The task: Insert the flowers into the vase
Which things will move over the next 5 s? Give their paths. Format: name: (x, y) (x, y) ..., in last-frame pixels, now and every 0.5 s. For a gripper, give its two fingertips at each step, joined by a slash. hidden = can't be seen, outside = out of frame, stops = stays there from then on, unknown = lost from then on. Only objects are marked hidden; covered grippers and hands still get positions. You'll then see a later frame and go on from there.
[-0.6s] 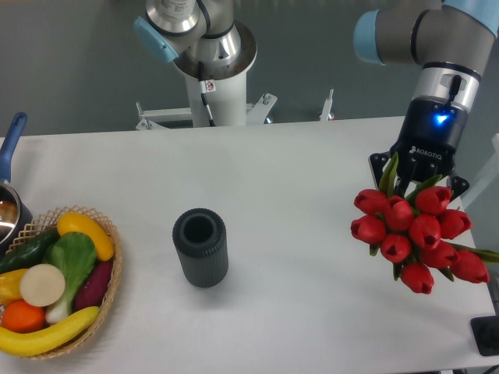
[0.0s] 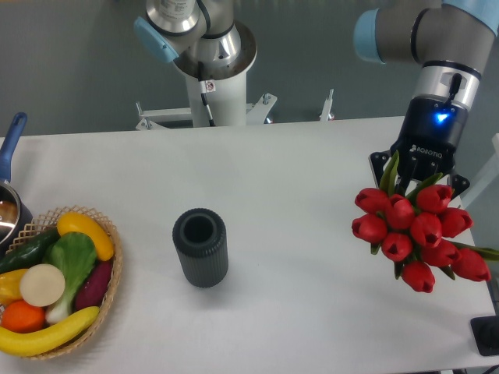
red tulip bouquet: (419, 231) (359, 235) (299, 238) (239, 242) (214, 201) (190, 160) (182, 151) (187, 168) (193, 186) (200, 199) (210, 210)
gripper: (405, 234)/(389, 229) (397, 237)/(381, 232) (347, 265)/(331, 258) (257, 264)/(245, 254) (199, 205)/(191, 194) (180, 185)/(172, 176) (183, 189)/(176, 180) (188, 203)/(181, 194) (192, 215)/(185, 205) (191, 221)/(184, 211) (202, 229)/(195, 220)

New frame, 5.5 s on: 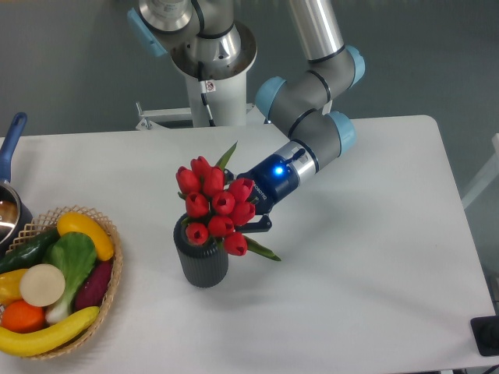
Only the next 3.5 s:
red tulip bouquet: (215, 215) (208, 216) (203, 218) (203, 223) stops
gripper: (210, 235)/(203, 225) (200, 234)/(193, 224) (202, 237)/(192, 224) (214, 243)/(190, 213) (219, 239)/(188, 202) (260, 207)/(224, 181) (370, 156)/(325, 148) (427, 117)/(377, 109)

